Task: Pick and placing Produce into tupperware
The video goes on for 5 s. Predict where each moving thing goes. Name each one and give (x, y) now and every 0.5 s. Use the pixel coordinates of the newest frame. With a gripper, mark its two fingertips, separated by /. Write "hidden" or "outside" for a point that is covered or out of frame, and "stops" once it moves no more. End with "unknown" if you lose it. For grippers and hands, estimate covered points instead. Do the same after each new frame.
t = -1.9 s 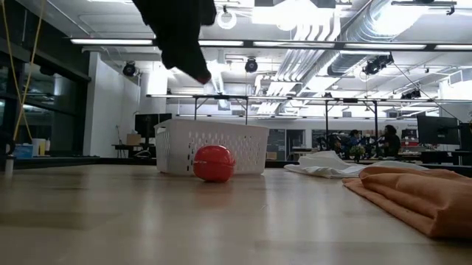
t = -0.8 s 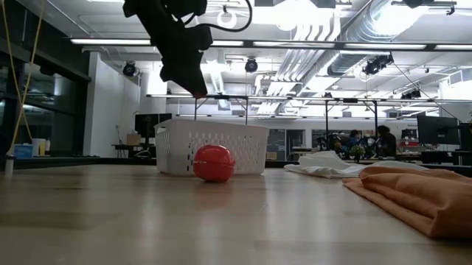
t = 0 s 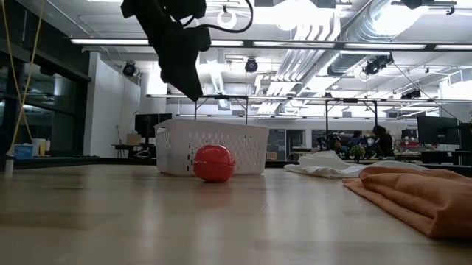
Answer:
robot's left gripper: (197, 90)/(200, 85) (201, 74)/(199, 66) (212, 56)/(209, 50) (213, 100)/(201, 81) (216, 120)/(201, 100) (220, 129)/(208, 115) (224, 126)/(210, 111) (227, 136)/(215, 124) (225, 137)/(209, 128) stops
robot's right gripper: outside outside outside outside outside (350, 0)/(350, 0) (351, 5)/(351, 5) stops

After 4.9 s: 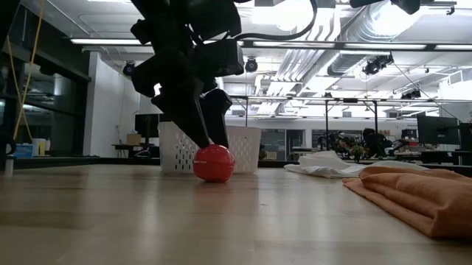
red toy tomato: (214, 163) (208, 163) (190, 164) stops
robot's left gripper: (226, 136)/(207, 130) (221, 136)/(198, 127) (212, 136)/(183, 125) (211, 137)/(180, 123) (209, 139)/(173, 125) (206, 150)/(170, 140) (197, 163)/(159, 156) (198, 162)/(164, 155) (196, 162)/(167, 155) stops

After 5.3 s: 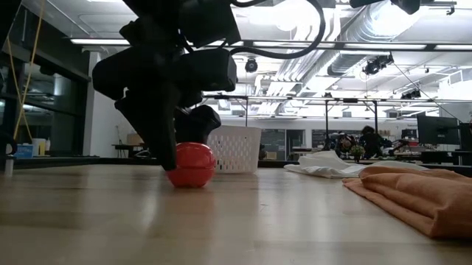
red toy tomato: (191, 165) (190, 165) (190, 165) (190, 166) (188, 166) (199, 153) (217, 121) (237, 85) (246, 30) (233, 49) (220, 69)
robot's left gripper: (201, 160)/(173, 149) (208, 158)/(183, 145) (209, 157)/(185, 145) (206, 156)/(189, 148) (206, 156)/(188, 147) (206, 155)/(188, 144) (245, 103)/(232, 85) (250, 81)/(241, 60) (257, 31)/(253, 4) (238, 39)/(240, 21) (222, 62)/(227, 50)

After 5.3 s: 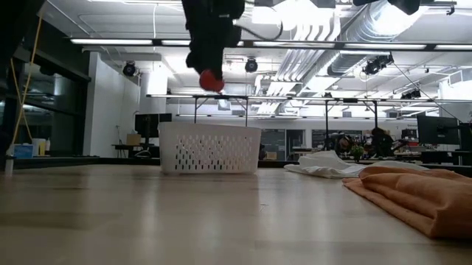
red toy tomato: (212, 80) (201, 116) (201, 131) (204, 132) hidden hidden hidden hidden hidden hidden hidden
robot's left gripper: (213, 76)/(220, 68) (202, 111)/(209, 105) (204, 127)/(212, 123) (208, 127)/(217, 123) (209, 127)/(221, 120) (210, 110)/(215, 104) (234, 38)/(235, 37) outside outside outside outside
robot's right gripper: (355, 4)/(355, 4) (354, 4)/(354, 4) (354, 4)/(354, 4) (354, 4)/(354, 4) (354, 4)/(354, 4) (354, 4)/(354, 4) outside outside outside outside outside

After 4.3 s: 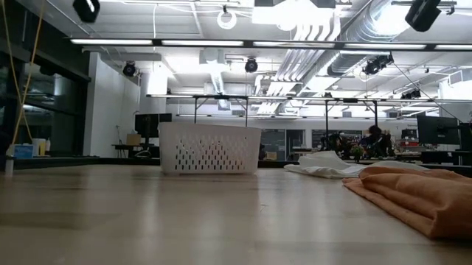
robot's left gripper: outside outside outside outside outside (92, 11)/(92, 11) (83, 21)/(83, 21) (92, 29)/(92, 29) stops

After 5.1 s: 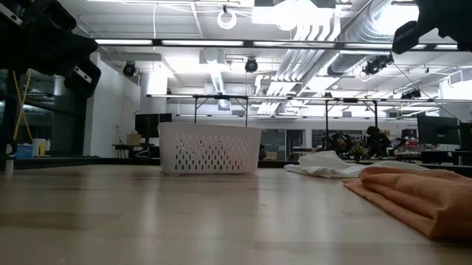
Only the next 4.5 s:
robot's right gripper: outside (384, 30)/(384, 30) (372, 62)/(372, 62) (365, 70)/(365, 70) stops

